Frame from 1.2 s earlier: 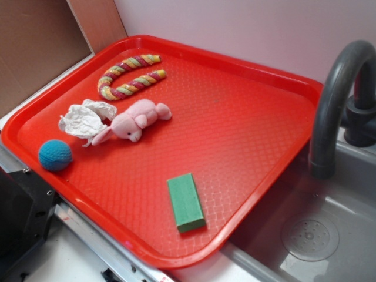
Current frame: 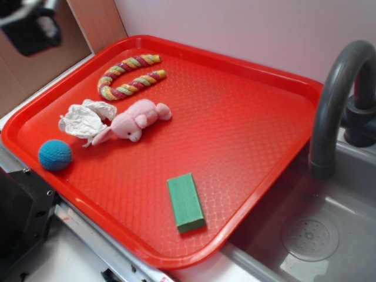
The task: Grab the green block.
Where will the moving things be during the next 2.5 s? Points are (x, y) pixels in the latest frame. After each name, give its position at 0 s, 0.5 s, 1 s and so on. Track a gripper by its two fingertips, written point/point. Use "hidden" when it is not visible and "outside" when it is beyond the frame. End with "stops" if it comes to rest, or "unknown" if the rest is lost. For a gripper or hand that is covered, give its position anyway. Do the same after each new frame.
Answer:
green block: (186, 203) (186, 203) (186, 203) (189, 202) (205, 201) (207, 200)
robot's right gripper: outside/(51, 50) (94, 118)/(155, 96) (153, 169)/(213, 151) (173, 205)/(229, 192) (189, 213)/(239, 201) (196, 212)/(238, 203)

